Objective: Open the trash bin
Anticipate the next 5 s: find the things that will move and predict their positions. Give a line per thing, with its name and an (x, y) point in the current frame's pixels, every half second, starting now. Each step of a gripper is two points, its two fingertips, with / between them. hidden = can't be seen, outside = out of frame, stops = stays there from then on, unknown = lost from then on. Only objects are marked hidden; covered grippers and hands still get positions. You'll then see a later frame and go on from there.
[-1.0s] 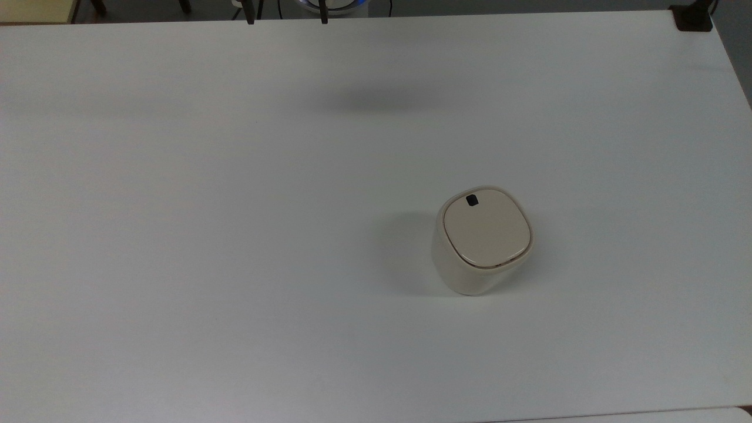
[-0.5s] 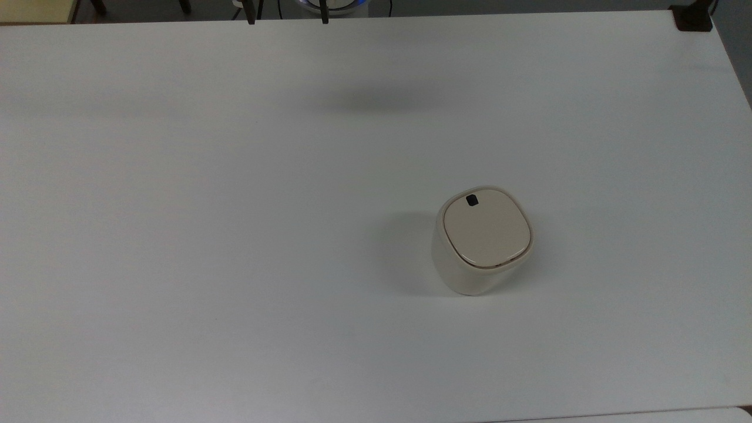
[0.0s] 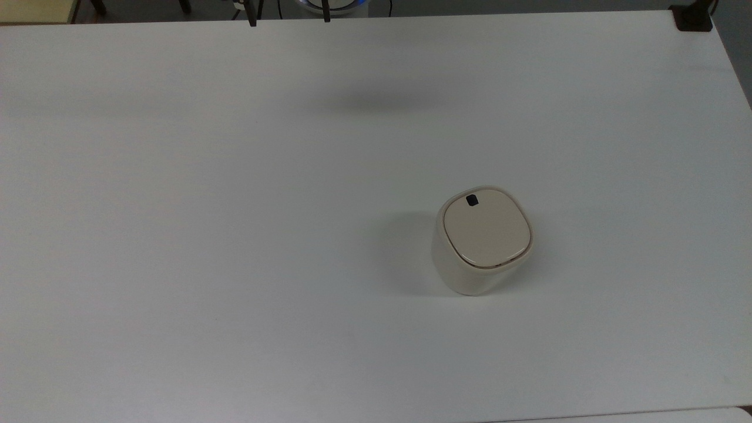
gripper: (256, 22)/(324, 19) (292, 49)/(349, 40) (375, 108)/(392, 106) (439, 163)/(440, 163) (473, 194)/(474, 194) (478, 208)/(479, 208) (479, 205)/(480, 205) (413, 129)/(449, 139) (356, 45)/(418, 65) outside/(358, 11) outside

